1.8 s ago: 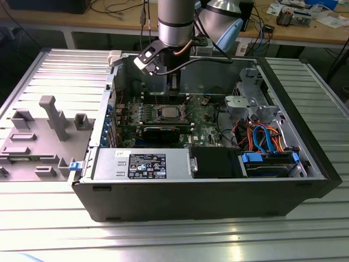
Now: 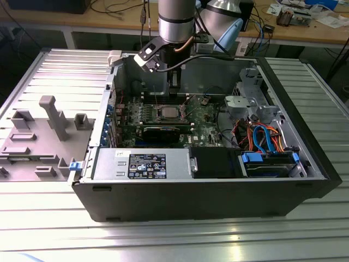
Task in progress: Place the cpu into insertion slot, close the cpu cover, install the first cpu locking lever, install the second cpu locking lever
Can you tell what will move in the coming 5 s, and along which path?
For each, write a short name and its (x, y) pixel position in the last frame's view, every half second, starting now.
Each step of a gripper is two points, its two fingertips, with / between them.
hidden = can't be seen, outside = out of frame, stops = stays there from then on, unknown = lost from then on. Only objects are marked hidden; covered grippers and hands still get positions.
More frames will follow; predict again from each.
gripper: (173, 98)/(173, 98) (173, 98)/(173, 98) (173, 98)/(173, 98) (174, 98)/(173, 98) (174, 97)/(174, 97) (174, 96)/(174, 95) (174, 96)/(174, 95) (174, 96)/(174, 95) (174, 96)/(174, 95) (175, 94)/(175, 93) (180, 93)/(180, 93)

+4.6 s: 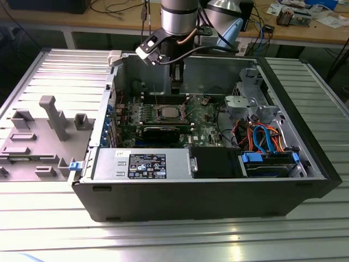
gripper: (175, 93)/(175, 93) (182, 93)/(182, 93) (184, 93)/(184, 93) (184, 93)/(184, 93) (185, 93)/(185, 93) (186, 93)/(186, 93) (186, 93)/(186, 93) (187, 93)/(187, 93) stops

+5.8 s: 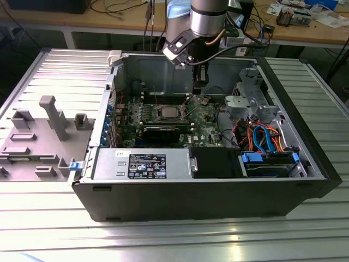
gripper: (197, 94)/(197, 93) (201, 94)/(201, 94) (203, 96)/(203, 96) (203, 98)/(203, 98) (203, 101)/(203, 101) (203, 101)/(203, 101) (203, 101)/(203, 101) (203, 101)/(203, 101) (203, 103)/(203, 103) stops

